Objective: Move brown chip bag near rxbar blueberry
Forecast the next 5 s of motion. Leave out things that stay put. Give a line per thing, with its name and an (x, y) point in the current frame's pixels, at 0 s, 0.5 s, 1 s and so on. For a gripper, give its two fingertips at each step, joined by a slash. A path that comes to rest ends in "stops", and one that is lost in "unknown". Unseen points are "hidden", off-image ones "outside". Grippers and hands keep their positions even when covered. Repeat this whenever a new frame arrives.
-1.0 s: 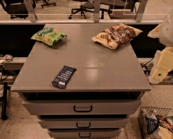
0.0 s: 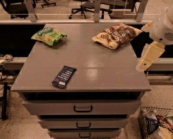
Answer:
brown chip bag: (117, 36) (117, 36) (117, 36) (117, 36) (116, 35) (114, 34) (112, 33) (111, 33) (111, 34) (108, 40) (102, 47)
robot gripper: (138, 70)/(142, 29) (125, 57)/(132, 24) (114, 49)/(124, 24) (108, 47)/(120, 24) (106, 45)/(118, 24) (107, 42)/(116, 27) (109, 37)/(112, 30) (109, 34)/(112, 28) (111, 31)/(113, 27) (112, 39)/(113, 31) (109, 48)/(109, 38)

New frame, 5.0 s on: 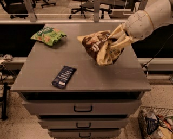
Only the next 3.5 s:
brown chip bag: (102, 47) (94, 57) (87, 64) (86, 62) stops
robot gripper: (109, 48)/(109, 38) (103, 58)/(101, 49) (96, 66)/(93, 57) (95, 65)/(92, 56) (99, 67)/(91, 51) (105, 72)/(89, 44) (117, 69)/(101, 33) (128, 64)/(113, 25)

